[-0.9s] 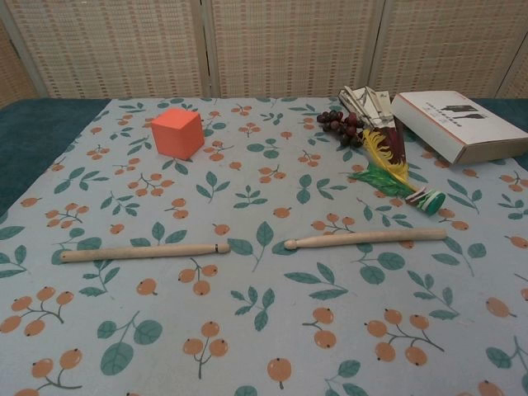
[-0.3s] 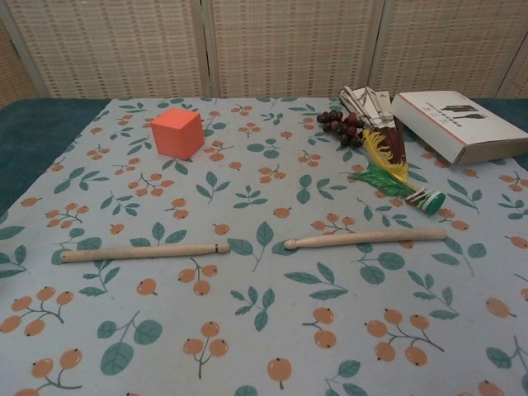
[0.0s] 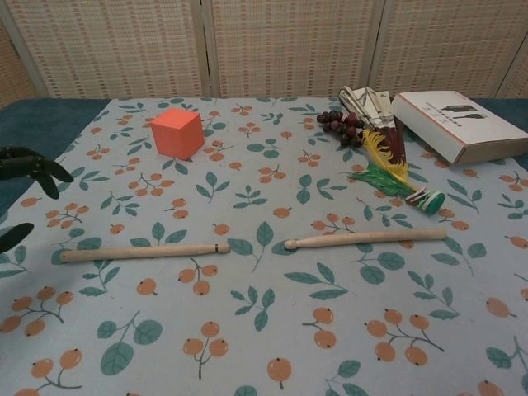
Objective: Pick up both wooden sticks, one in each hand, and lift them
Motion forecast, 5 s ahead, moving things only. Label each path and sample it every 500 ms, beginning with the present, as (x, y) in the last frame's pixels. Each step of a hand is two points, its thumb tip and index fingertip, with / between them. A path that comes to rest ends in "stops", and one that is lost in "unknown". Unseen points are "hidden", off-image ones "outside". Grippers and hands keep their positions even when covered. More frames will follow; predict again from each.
wooden drumstick with black ring: (145, 252) (145, 252) (145, 252) (145, 252) (144, 247) (154, 217) (101, 181) (94, 183) (94, 187) (83, 186) (89, 175)
plain wooden drumstick: (365, 238) (365, 238) (365, 238) (365, 238) (365, 238) (365, 238) (365, 238) (365, 238) (367, 238) (368, 237) (356, 210)
left robot hand: (32, 226)/(73, 181) (115, 246)/(144, 210) (119, 261)/(147, 225) (118, 265)/(130, 247) (120, 261)/(126, 243) (124, 234)/(130, 215) (75, 201)/(80, 181) (68, 203)/(73, 184) (69, 206)/(74, 188) (60, 205)/(65, 187) (66, 196)/(70, 177)
right robot hand: outside outside outside outside outside outside (451, 224)/(409, 174) (422, 247)/(395, 224) (413, 248)/(394, 231) (409, 245)/(397, 231) (400, 223)/(388, 208)

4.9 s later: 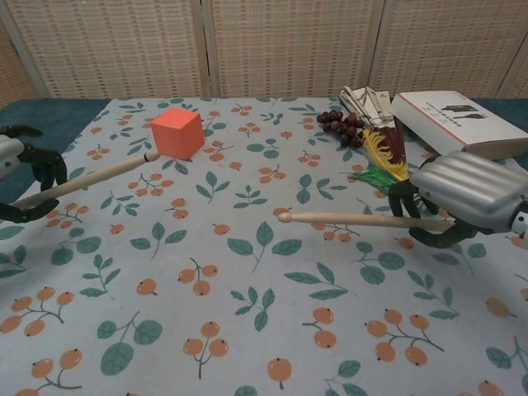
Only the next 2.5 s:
wooden drumstick with black ring: (81, 182) (121, 146) (150, 124) (154, 119) (148, 120) (145, 121)
plain wooden drumstick: (368, 220) (309, 167) (279, 119) (282, 106) (289, 112) (291, 116)
left robot hand: (58, 202)/(62, 183) (99, 170)/(101, 150) (124, 152)/(127, 130) (126, 147)/(129, 125) (121, 146)/(124, 124) (119, 147)/(122, 125)
right robot hand: (410, 231)/(398, 216) (362, 193)/(351, 174) (341, 159)/(330, 138) (343, 148)/(332, 128) (349, 152)/(338, 133) (352, 155)/(342, 136)

